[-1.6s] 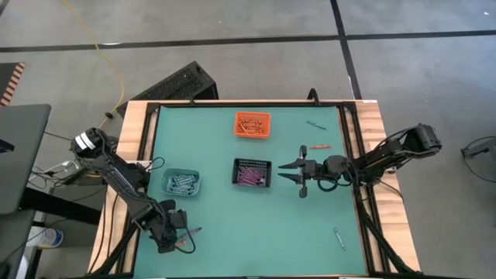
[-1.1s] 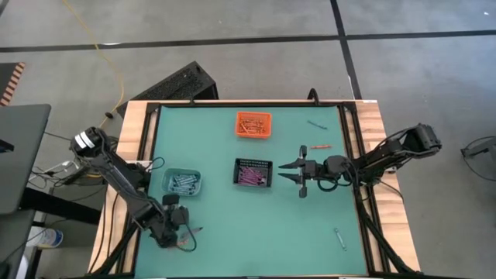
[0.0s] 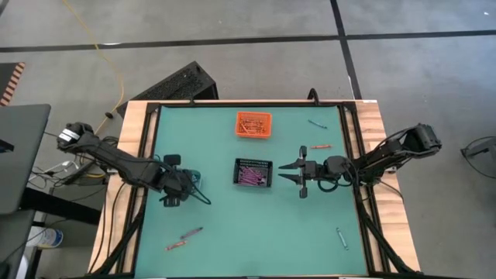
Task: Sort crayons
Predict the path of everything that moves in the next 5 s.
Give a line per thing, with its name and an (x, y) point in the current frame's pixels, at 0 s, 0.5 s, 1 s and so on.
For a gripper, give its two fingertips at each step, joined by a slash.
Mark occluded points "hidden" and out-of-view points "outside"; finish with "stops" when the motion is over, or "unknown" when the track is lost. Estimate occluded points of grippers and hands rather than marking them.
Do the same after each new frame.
robot's left gripper: (183, 181)/(183, 181) (181, 183)/(181, 183) (181, 181)/(181, 186) (194, 168)/(194, 174) (190, 160)/(191, 165) (186, 165)/(186, 171) (189, 172)/(189, 177) stops
robot's right gripper: (278, 174)/(279, 168) (278, 174)/(279, 168) (278, 174)/(279, 168) (279, 173)/(279, 167) (279, 173)/(279, 167) (268, 175)/(269, 169) (277, 198)/(278, 192) (311, 227)/(315, 223) (311, 237)/(314, 233) (318, 244)/(320, 240) (325, 236)/(329, 232)

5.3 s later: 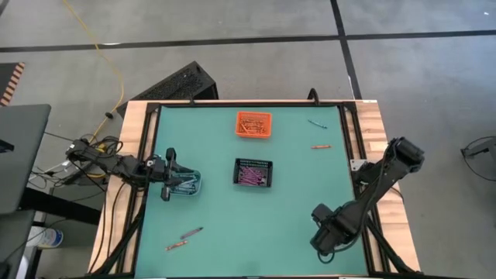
teal crayon: hidden hidden hidden hidden hidden hidden hidden (197, 175) (193, 176) (190, 181) (189, 184)
robot's right gripper: (331, 233)/(335, 229) (338, 233)/(341, 230) (340, 239)/(344, 236) (339, 237)/(341, 235) (333, 231)/(334, 230) (287, 206)/(287, 205) (234, 179)/(234, 179) (203, 175)/(203, 175) (191, 176)/(191, 176) (194, 178)/(194, 175) (208, 183)/(208, 179)

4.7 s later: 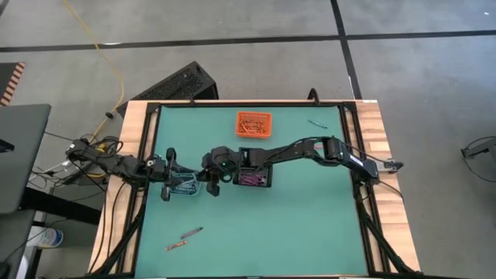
teal crayon: (318, 124) (318, 124) (318, 124) (318, 124) (318, 124) hidden (318, 124) (318, 124) (317, 124) (308, 125) (293, 126)
robot's right gripper: (197, 180)/(197, 176) (218, 184)/(219, 180) (248, 185)/(249, 180) (263, 181)/(264, 177) (279, 157)/(281, 154) (302, 128)/(305, 126) (312, 119)/(315, 117) (314, 124)/(316, 121) (313, 127)/(315, 125) (312, 126)/(312, 126) (294, 126)/(294, 126)

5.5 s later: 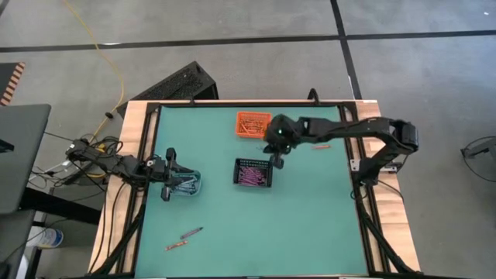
teal crayon: (263, 150) (245, 163) (227, 176) (205, 183) (199, 174) (197, 168) (194, 167) (191, 170) (188, 174) (188, 182) (188, 182)
robot's right gripper: (265, 149)/(265, 148) (239, 165)/(239, 164) (225, 178)/(225, 178) (204, 184)/(204, 184) (200, 178)/(200, 178) (198, 175)/(198, 174) (198, 158)/(198, 158) (190, 171)/(190, 171) (191, 176)/(192, 172) (202, 177)/(203, 171) (241, 166)/(243, 160)

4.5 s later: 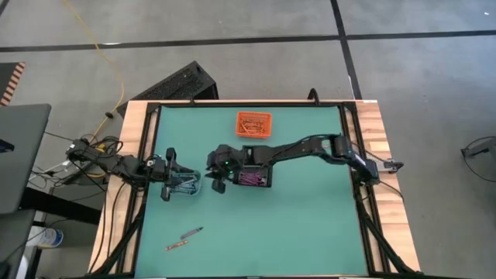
robot's left gripper: (193, 172)/(193, 177) (193, 172)/(193, 177) (193, 172)/(193, 177) (193, 172)/(193, 177) (193, 171)/(193, 176) (192, 169)/(192, 173) (196, 181)/(196, 184) (197, 211)/(197, 214) (193, 226)/(193, 229) (195, 229)/(195, 235) (198, 228)/(198, 236)
robot's right gripper: (202, 177)/(203, 171) (241, 166)/(243, 160) (263, 189)/(263, 184) (271, 200)/(272, 194) (277, 215)/(277, 209) stops

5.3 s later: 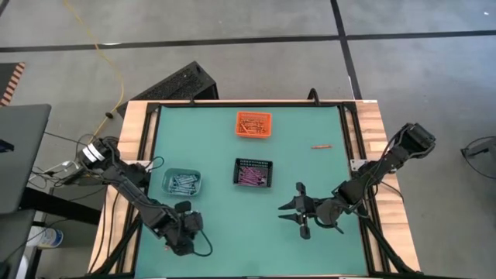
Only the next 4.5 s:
robot's left gripper: (197, 229)/(198, 234) (199, 228)/(199, 229) (215, 225)/(215, 226) (232, 221)/(232, 221) (247, 191)/(247, 192) (260, 177)/(260, 178) (260, 172)/(260, 173) (260, 171)/(260, 174) (254, 161)/(253, 169) (234, 160)/(234, 167)
robot's right gripper: (279, 217)/(279, 210) (279, 217)/(279, 210) (279, 218)/(279, 211) (279, 218)/(279, 211) (279, 218)/(279, 211) (279, 216)/(278, 209) (276, 211)/(276, 204) (276, 211)/(276, 205) (276, 210)/(276, 204) (269, 200)/(269, 194)

